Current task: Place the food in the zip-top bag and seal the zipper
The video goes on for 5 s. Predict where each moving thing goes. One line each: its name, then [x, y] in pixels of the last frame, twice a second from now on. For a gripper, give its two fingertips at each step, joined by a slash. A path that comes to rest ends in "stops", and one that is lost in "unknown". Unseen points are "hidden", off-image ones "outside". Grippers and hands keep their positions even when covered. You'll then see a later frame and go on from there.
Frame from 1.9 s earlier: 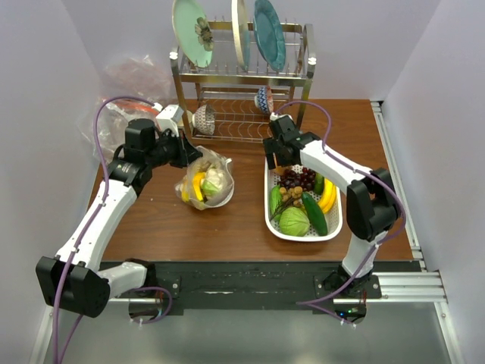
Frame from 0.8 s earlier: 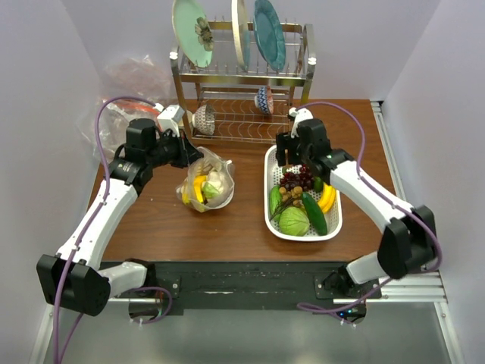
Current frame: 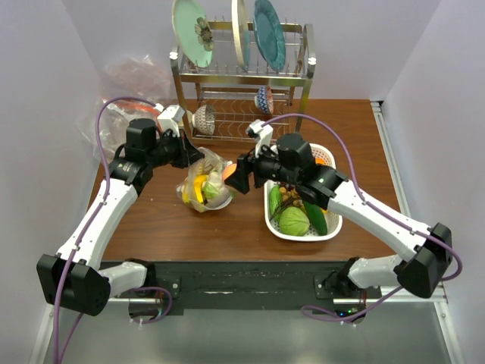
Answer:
clear zip-top bag: [206, 180] [207, 181] [211, 174] [213, 169] [220, 173] [220, 175] [226, 172] [233, 168] [207, 173] [209, 173] [217, 174]
orange peach: [233, 174] [217, 170] [210, 170] [214, 171] [217, 178] [219, 180] [218, 175] [217, 168] [220, 180] [217, 182] [206, 181]
small yellow banana bunch: [194, 189] [196, 190] [199, 184] [201, 178] [206, 188] [208, 191] [226, 192] [247, 193] [201, 193] [205, 194] [222, 199]
white cauliflower: [214, 185] [214, 187] [218, 182] [220, 177] [226, 184] [228, 186] [237, 180] [248, 173] [212, 171] [214, 169] [223, 175]
robot's left gripper: [203, 154]/[203, 154] [204, 155]/[204, 155] [211, 148]/[211, 148] [219, 145]/[219, 145] [220, 147]/[220, 147] [219, 146]/[219, 146] [218, 147]/[218, 147] [202, 145]/[202, 145] [192, 141]/[192, 141] [192, 148]/[192, 148] [193, 154]/[193, 154]
robot's right gripper: [226, 180]/[241, 168] [207, 178]/[221, 166] [201, 174]/[217, 163] [199, 171]/[219, 160] [224, 169]/[244, 159] [244, 187]/[262, 181] [247, 188]/[247, 188] [235, 152]/[235, 152] [235, 177]/[235, 177] [233, 177]/[233, 177] [228, 167]/[228, 167]

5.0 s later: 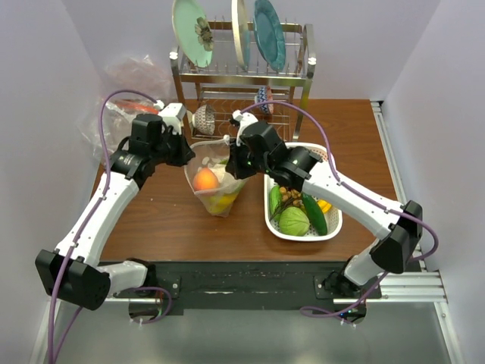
clear zip-top bag: [217, 174] [210, 174] [201, 179] stops
orange peach: [206, 180] [222, 185] [203, 198] [209, 199] [211, 199] stops
brown longan bunch: [289, 199] [289, 199] [289, 199] [289, 199] [289, 199] [288, 182] [287, 165] [266, 164] [231, 170] [210, 176] [209, 179]
small yellow banana bunch: [222, 199] [204, 194] [186, 184] [188, 187] [189, 189] [189, 190] [189, 190] [190, 191] [191, 192] [192, 193] [189, 190]
white cauliflower: [224, 175] [217, 172] [207, 177] [208, 178] [209, 178] [209, 178] [209, 178] [210, 179] [211, 180] [211, 180] hidden
robot's right gripper: [228, 167]/[228, 167] [237, 180]/[246, 177] [262, 176]/[276, 172] [273, 186]/[282, 183] [275, 202]/[288, 200] [284, 203]/[285, 202] [289, 168]/[289, 168] [272, 165]/[272, 165] [235, 186]/[235, 186] [222, 185]/[222, 185] [222, 195]/[222, 195]

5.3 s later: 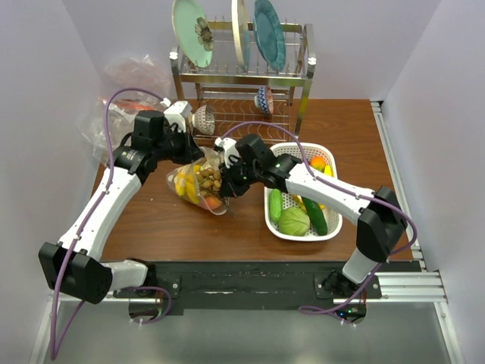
clear zip-top bag: [199, 181] [198, 180] [203, 180] [204, 182] [208, 183] [210, 183] [210, 183] [208, 183] [206, 183] [205, 183] [209, 178]
orange peach: [212, 200] [197, 196] [201, 196] [213, 199] [215, 202] [217, 203] [217, 203] [215, 203] [212, 202] [210, 201] [217, 193]
brown longan bunch: [210, 180] [199, 176] [200, 177] [203, 177] [209, 179] [213, 180] [214, 180] [212, 178] [209, 177] [209, 175] [213, 171]
small yellow banana bunch: [186, 186] [186, 176] [192, 179] [192, 187] [194, 190] [196, 192] [196, 193] [195, 191] [194, 187] [192, 183] [196, 180]
robot's left gripper: [203, 154]/[203, 154] [208, 155]/[208, 155] [210, 154]/[210, 154] [208, 154]/[208, 154] [208, 155]/[208, 155] [208, 154]/[208, 154] [208, 154]/[208, 154] [209, 155]/[209, 155] [213, 156]/[213, 156] [216, 156]/[216, 156] [217, 156]/[217, 156]
robot's right gripper: [221, 194]/[221, 194] [206, 185]/[206, 185] [208, 177]/[208, 177] [207, 171]/[214, 171] [223, 172]/[240, 167] [235, 205]/[247, 200] [227, 211]/[235, 206] [230, 211]/[230, 211] [218, 204]/[218, 204] [211, 194]/[211, 194] [214, 180]/[214, 180]

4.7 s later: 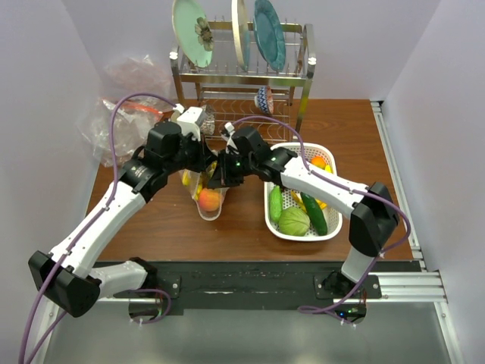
clear zip-top bag: [205, 183] [213, 173] [227, 194] [211, 184] [215, 184] [219, 183] [223, 182] [229, 187] [236, 184] [219, 169] [229, 174]
orange peach: [209, 199] [224, 187] [244, 202] [223, 201] [230, 198] [230, 194] [230, 190] [228, 189] [240, 182] [231, 178] [235, 175]
brown longan bunch: [210, 173] [215, 170] [228, 180] [218, 171] [218, 171] [217, 172] [216, 174] [219, 180] [229, 180] [216, 160] [223, 164]
small yellow banana bunch: [192, 183] [199, 178] [221, 211] [199, 193] [204, 197] [209, 200] [214, 203] [229, 207] [246, 201] [210, 188] [236, 199]
white cauliflower: hidden hidden [233, 190] [220, 183] [224, 182] [227, 180] [230, 179] [240, 183] [241, 186] [226, 169] [240, 171]
robot's left gripper: [216, 156]/[216, 156] [218, 154]/[218, 154] [220, 157]/[220, 157] [219, 154]/[219, 154] [216, 155]/[216, 155] [215, 154]/[215, 154] [217, 158]/[217, 158] [223, 172]/[223, 172] [229, 173]/[229, 173] [210, 148]/[210, 148] [211, 155]/[211, 155]
robot's right gripper: [210, 185]/[210, 185] [210, 173]/[218, 174] [232, 168]/[243, 165] [245, 195]/[256, 190] [246, 196]/[248, 196] [244, 199]/[249, 197] [240, 181]/[240, 181] [226, 171]/[226, 171] [227, 165]/[227, 165] [245, 168]/[245, 168] [248, 158]/[248, 158]

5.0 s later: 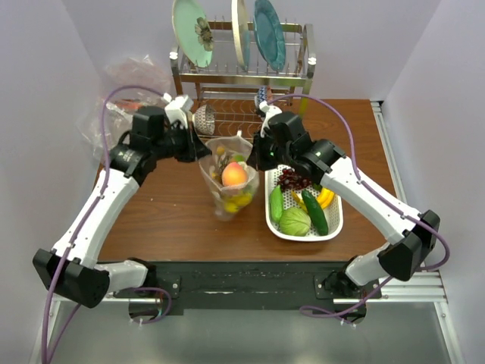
clear zip-top bag: [230, 174] [228, 178] [229, 180] [239, 191] [239, 190] [225, 185] [229, 183] [230, 191] stops
orange peach: [235, 175] [236, 174] [232, 177] [237, 185] [238, 187] [233, 182] [225, 182] [229, 189] stops
brown longan bunch: [223, 165] [221, 171] [221, 176] [226, 190] [228, 191] [220, 183] [216, 179] [217, 187] stops
small yellow banana bunch: [236, 199] [234, 202] [235, 202] [251, 208] [249, 205] [224, 206] [226, 207] [222, 211] [222, 213] [227, 212] [228, 212]
white cauliflower: [240, 171] [237, 175] [239, 176] [253, 186] [249, 187] [236, 185] [245, 189] stops
robot's left gripper: [211, 151]/[211, 151] [213, 156]/[213, 156] [218, 161]/[218, 161] [231, 177]/[231, 177] [235, 178]/[235, 178] [227, 161]/[227, 161] [222, 161]/[222, 161] [230, 173]/[230, 173] [236, 175]/[236, 175] [233, 172]/[239, 176] [228, 170]/[231, 172]
robot's right gripper: [249, 161]/[249, 161] [247, 165]/[247, 165] [238, 168]/[238, 168] [231, 176]/[231, 176] [230, 172]/[230, 172] [230, 164]/[230, 164] [235, 180]/[236, 180] [235, 179]/[235, 179] [236, 177]/[236, 177] stops

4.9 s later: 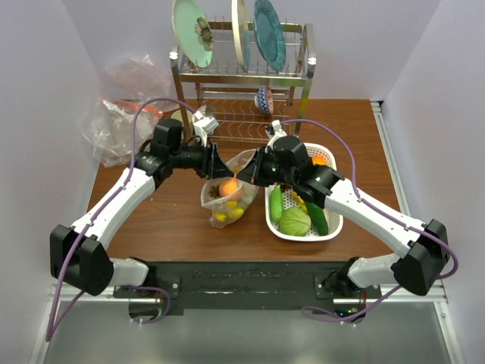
clear zip-top bag: [231, 190] [232, 190] [233, 190] [234, 190] [236, 190] [236, 193] [242, 203] [240, 215] [239, 222] [236, 227] [236, 226]
orange peach: [231, 190] [233, 189] [235, 189] [237, 189] [239, 189] [240, 193] [244, 202] [241, 214] [238, 223] [234, 230] [235, 230]
brown longan bunch: [217, 189] [221, 190] [223, 190] [225, 190] [228, 191] [229, 195] [230, 206] [224, 215] [222, 220] [219, 224] [220, 224]
small yellow banana bunch: [227, 212] [231, 211] [234, 210] [235, 210] [236, 210] [236, 212] [239, 224] [235, 241] [231, 251] [227, 257] [228, 256]
white cauliflower: [246, 193] [246, 191] [245, 190] [245, 190] [246, 190] [246, 192] [253, 202] [257, 215] [258, 225] [257, 230] [257, 229]
robot's left gripper: [229, 171]/[233, 174] [229, 174]/[233, 178] [232, 177]/[238, 183] [234, 175]/[243, 183] [237, 175]/[245, 183] [239, 181]/[239, 181] [242, 193]/[242, 193] [237, 204]/[237, 204] [233, 212]/[233, 212] [229, 218]/[229, 218] [229, 218]/[229, 218]
robot's right gripper: [239, 175]/[239, 175] [239, 175]/[239, 175] [235, 175]/[235, 175] [236, 175]/[236, 175] [238, 174]/[238, 174] [238, 171]/[243, 173] [262, 158]/[272, 155] [264, 177]/[272, 164] [265, 197]/[265, 176] [268, 205]/[265, 184] [267, 205]/[263, 188]

